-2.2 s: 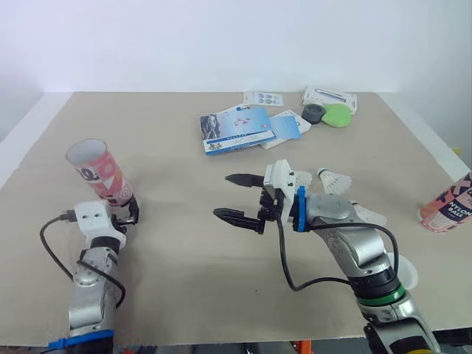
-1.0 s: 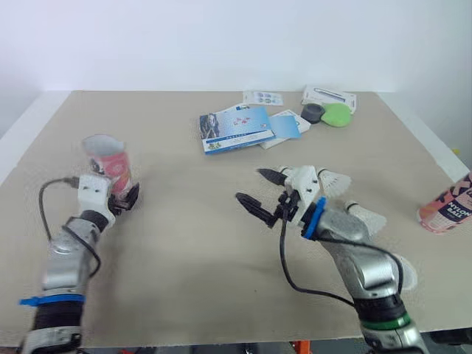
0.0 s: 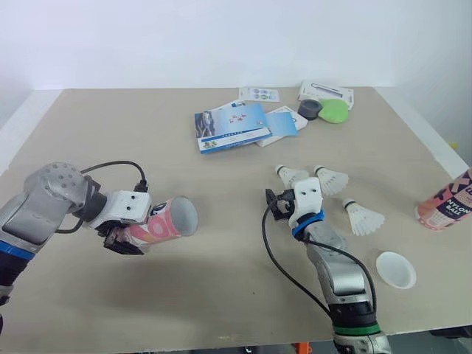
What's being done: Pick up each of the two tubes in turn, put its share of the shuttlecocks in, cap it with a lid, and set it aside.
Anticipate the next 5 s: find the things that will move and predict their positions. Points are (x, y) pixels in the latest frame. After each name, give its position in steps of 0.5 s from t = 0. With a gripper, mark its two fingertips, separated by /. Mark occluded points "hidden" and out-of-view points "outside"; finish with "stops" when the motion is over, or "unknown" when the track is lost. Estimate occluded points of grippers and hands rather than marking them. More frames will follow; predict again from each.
pink shuttlecock tube: (159, 223) (161, 223) (163, 222) (171, 217) (176, 217) (180, 216) (182, 216) (184, 215) (189, 212) stops
white shuttlecock: (294, 179) (284, 176) (243, 177) (208, 203) hidden hidden hidden hidden hidden hidden hidden
white shuttlecock: (364, 218) (364, 218) (364, 218) (364, 218) (364, 218) (364, 218) (362, 214) (350, 194) (244, 189) (211, 201) (201, 206)
left gripper: (140, 224)/(144, 254) (142, 224)/(148, 252) (143, 223)/(151, 252) (151, 219)/(161, 248) (155, 218)/(164, 248) (160, 218)/(169, 248) (162, 218)/(172, 247) (163, 218)/(173, 247) (167, 215)/(177, 244) stops
right gripper: (267, 189)/(298, 181) (277, 184)/(288, 181) (243, 190)/(247, 186) (219, 213)/(226, 204) (257, 206)/(284, 182) (322, 223)/(362, 218) (326, 209)/(358, 209) (329, 196)/(337, 194) (236, 201)/(240, 197) (219, 215)/(222, 198) (280, 173)/(314, 158)

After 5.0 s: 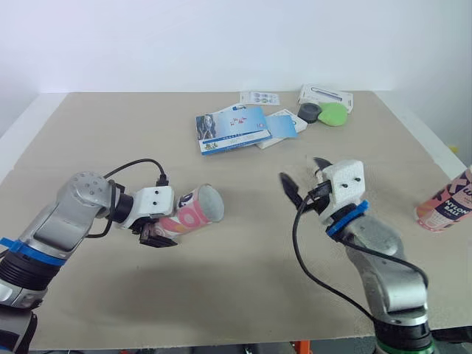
pink shuttlecock tube: (189, 212) (189, 212) (188, 212) (188, 212) (188, 212) (195, 205) (195, 205) (193, 208) (201, 203) (224, 184) (230, 198)
white shuttlecock: (332, 181) (332, 181) (325, 175) (244, 181) (209, 201) (208, 198) hidden hidden (214, 195) (227, 166) (230, 183)
left gripper: (167, 215)/(178, 244) (167, 215)/(177, 244) (167, 215)/(176, 245) (167, 215)/(176, 245) (167, 215)/(177, 245) (174, 209)/(185, 238) (176, 209)/(187, 238) (176, 211)/(187, 240) (181, 208)/(193, 237) (222, 194)/(239, 218) (229, 205)/(251, 222)
right gripper: (280, 173)/(314, 158) (301, 184)/(332, 179) (316, 178)/(324, 176) (240, 194)/(245, 181) (220, 220)/(227, 183) (235, 185)/(237, 172) (205, 200)/(204, 195) (194, 208)/(192, 203) (219, 189)/(218, 185) (293, 207)/(291, 184) (378, 251)/(380, 220)

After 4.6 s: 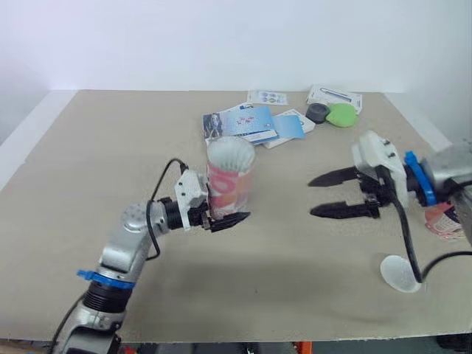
pink shuttlecock tube: (230, 179) (230, 203) stops
white shuttlecock: (231, 159) (230, 189) (230, 189) (232, 187) (233, 187) hidden hidden hidden hidden hidden hidden
round white lid: (397, 270) (397, 270) (395, 265) (323, 199) (271, 163) (249, 171) (235, 175) (236, 176) (236, 177) stops
left gripper: (232, 191)/(251, 213) (228, 208)/(251, 224) (227, 208)/(251, 224) (229, 206)/(252, 222) stops
right gripper: (310, 212)/(308, 184) (395, 260)/(398, 229) (381, 257)/(384, 242) (315, 187)/(318, 178) (266, 149)/(267, 143) (241, 157)/(241, 151) (226, 162)/(225, 156) (227, 163)/(227, 158) (228, 168)/(227, 163) (227, 174)/(226, 169) (226, 180)/(224, 175)

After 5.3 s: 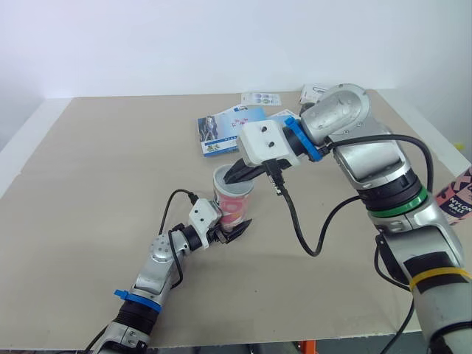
pink shuttlecock tube: (232, 200) (232, 203) (232, 205) (232, 205) (230, 204) (224, 205) (285, 198) (362, 189) (408, 191) (404, 200) (399, 210)
round white lid: (234, 180) (233, 185) (233, 187) (234, 186) (232, 184) (225, 187) (294, 179) (381, 168) (432, 169) (427, 180) (422, 192)
left gripper: (229, 203)/(252, 219) (229, 206)/(252, 223) (217, 213)/(235, 237) (208, 209)/(218, 239) (210, 210)/(219, 240) (208, 211)/(217, 240) (220, 197)/(231, 226) (235, 178)/(248, 208) (231, 171)/(248, 198) (212, 173)/(232, 198) (204, 175)/(224, 199)
right gripper: (225, 183)/(223, 178) (226, 188)/(225, 184) (253, 189)/(253, 168) (249, 218)/(257, 187) (226, 235)/(239, 206) (217, 236)/(231, 207) (266, 226)/(284, 203) (330, 214)/(352, 198) (365, 213)/(391, 202) (361, 221)/(387, 211) (356, 230)/(383, 220)

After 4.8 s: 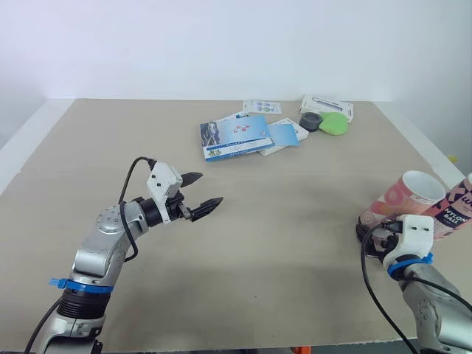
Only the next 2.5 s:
pink shuttlecock tube: (401, 205) (397, 216) (395, 224) (398, 232) (399, 230) (397, 223)
round white lid: (424, 186) (419, 197) (418, 206) (422, 215) (425, 213) (422, 205)
left gripper: (204, 174)/(223, 198) (205, 175)/(224, 199) (205, 177)/(224, 200) (204, 178)/(223, 202) (203, 179)/(222, 203) (196, 181)/(217, 204)
right gripper: (358, 224)/(385, 215) (354, 236)/(381, 226) (353, 245)/(381, 235) (356, 253)/(384, 247) (352, 263)/(385, 261) (304, 265)/(331, 250)

